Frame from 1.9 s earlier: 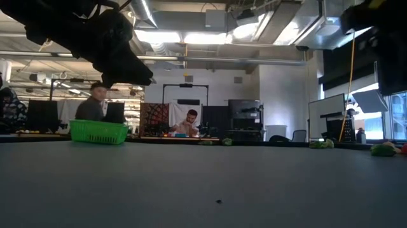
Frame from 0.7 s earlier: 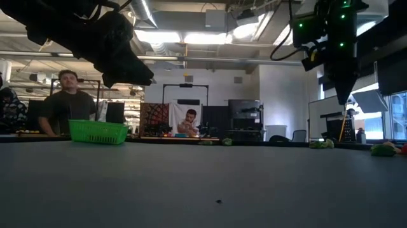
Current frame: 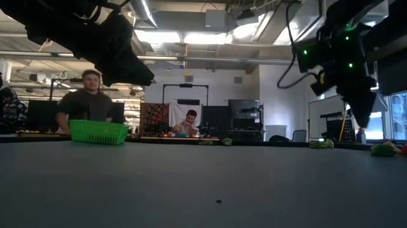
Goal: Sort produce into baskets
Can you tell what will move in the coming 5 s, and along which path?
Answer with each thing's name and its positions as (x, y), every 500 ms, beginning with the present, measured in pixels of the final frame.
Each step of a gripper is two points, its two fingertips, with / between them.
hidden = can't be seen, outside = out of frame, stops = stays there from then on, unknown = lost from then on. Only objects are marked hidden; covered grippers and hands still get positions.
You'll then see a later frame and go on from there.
dark green toy pepper: (383, 151) (383, 151) (382, 151) (367, 135) (376, 112) hidden hidden hidden hidden hidden hidden
robot's right gripper: (364, 129)/(363, 126) (384, 147)/(382, 145) (386, 157)/(385, 156) (372, 143)/(372, 143) (371, 111)/(370, 112) outside outside outside outside outside (323, 107)/(331, 108)

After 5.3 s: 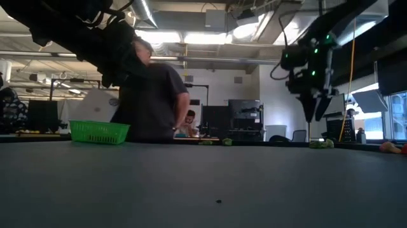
green toy vegetable: (318, 145) (318, 145) (317, 145) (317, 145) (308, 123) (301, 99) (321, 71) (349, 56) hidden hidden hidden
robot's right gripper: (309, 122)/(319, 121) (312, 139)/(321, 136) (312, 144)/(319, 142) (314, 149)/(321, 146) (313, 140)/(314, 140) (301, 101)/(303, 101) (326, 72)/(326, 74) (406, 28)/(402, 34) outside outside outside

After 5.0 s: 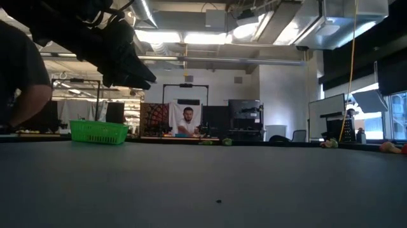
white toy garlic: hidden hidden hidden hidden hidden (368, 141) (267, 108) (209, 68) (199, 57) (197, 52) (195, 47)
orange-pink toy mushroom: (390, 148) (390, 148) (390, 148) (390, 148) (362, 146) (355, 146) stops
robot's left gripper: (151, 87)/(155, 80) (151, 87)/(155, 80) (151, 87)/(155, 80) (151, 87)/(156, 81) (151, 87)/(156, 81) (151, 87)/(156, 81) (155, 83)/(158, 74) (164, 69)/(167, 57) (184, 62)/(188, 50) (195, 54)/(198, 46) (196, 52)/(196, 52)
robot's right gripper: outside outside outside outside outside (397, 144)/(396, 144) (259, 104)/(259, 105) (204, 58)/(204, 60) (196, 43)/(197, 45) (194, 38)/(195, 40) (194, 36)/(195, 40)

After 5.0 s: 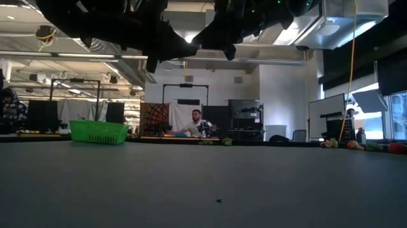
white toy garlic: (195, 47) (171, 57) (147, 67) (123, 77) (112, 99) (105, 116) hidden hidden hidden hidden hidden
robot's left gripper: (196, 52)/(196, 52) (189, 59)/(189, 59) (161, 67)/(161, 67) (127, 81)/(127, 81) (112, 102)/(113, 102) (103, 121)/(105, 121) (109, 112)/(117, 111) (136, 97)/(142, 93) (140, 94)/(146, 90) stops
robot's right gripper: (194, 36)/(195, 40) (208, 33)/(209, 43) (230, 57)/(231, 65) (232, 72)/(234, 78) (229, 84)/(232, 90) (227, 85)/(230, 91) (227, 85)/(230, 91) (265, 96)/(268, 96) (293, 109)/(299, 108) (311, 125)/(321, 121) (319, 135)/(328, 130)

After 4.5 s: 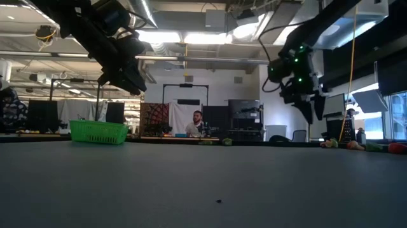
pale green toy cauliflower: (331, 144) (332, 144) (332, 144) (332, 144) (335, 144) (338, 144) stops
robot's right gripper: (311, 125)/(321, 121) (319, 135)/(328, 130) (327, 144)/(336, 139) (326, 146)/(335, 141) (332, 145)/(334, 143) (339, 141)/(341, 140) (332, 143)/(339, 141) (318, 129)/(324, 127) (246, 124)/(252, 124) (223, 128)/(230, 129) (222, 138)/(230, 140)

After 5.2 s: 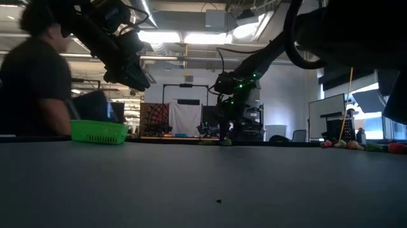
light green toy cabbage: (226, 142) (226, 142) (226, 114) (237, 72) (252, 42) hidden hidden hidden hidden hidden hidden
robot's left gripper: (145, 90)/(149, 87) (145, 90)/(149, 87) (145, 90)/(149, 87) (146, 89)/(150, 86) (150, 77)/(151, 73) stops
robot's right gripper: (220, 141)/(229, 143) (225, 143)/(225, 143) (223, 114)/(224, 114) (230, 70)/(230, 70) (258, 30)/(258, 31) outside outside outside outside outside (352, 97)/(347, 94)

